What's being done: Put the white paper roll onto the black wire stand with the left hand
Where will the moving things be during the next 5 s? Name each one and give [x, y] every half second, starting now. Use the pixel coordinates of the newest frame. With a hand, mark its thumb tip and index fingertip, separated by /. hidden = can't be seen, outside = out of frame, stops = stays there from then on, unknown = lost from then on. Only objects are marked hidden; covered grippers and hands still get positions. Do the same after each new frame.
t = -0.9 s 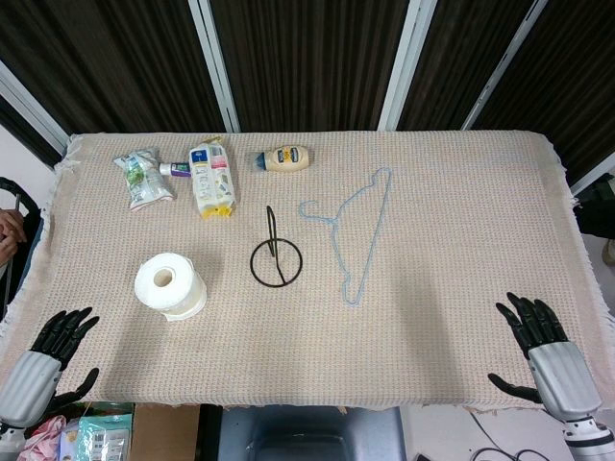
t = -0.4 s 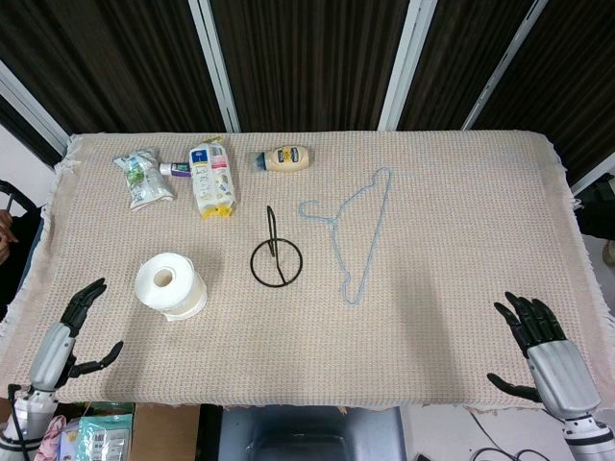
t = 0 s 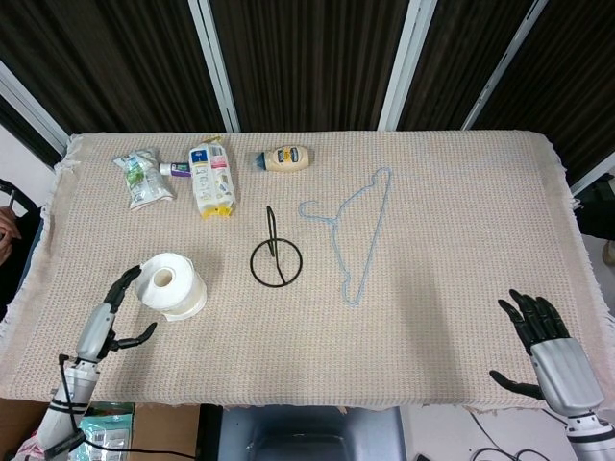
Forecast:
white paper roll: [171, 286] [173, 285] [177, 277] [155, 249] [197, 203] [242, 190] [268, 193] [273, 203] [274, 226] [276, 251] [276, 253]
left robot hand: [155, 324]/[140, 271] [165, 312]/[149, 260] [172, 297]/[161, 252] [150, 276]/[129, 226] [191, 233]/[172, 173] [238, 218]/[224, 158] [266, 218]/[255, 160] [270, 226]/[263, 171] [271, 236]/[265, 180] [259, 249]/[250, 190] [235, 276]/[232, 218]
right robot hand: [491, 373]/[500, 301] [495, 371]/[506, 299] [496, 372]/[507, 300] [497, 375]/[508, 303] [504, 371]/[518, 298] [512, 367]/[530, 293] [518, 367]/[538, 292] [519, 368]/[540, 293] [519, 370]/[540, 295] [516, 373]/[535, 297] [510, 375]/[526, 300]

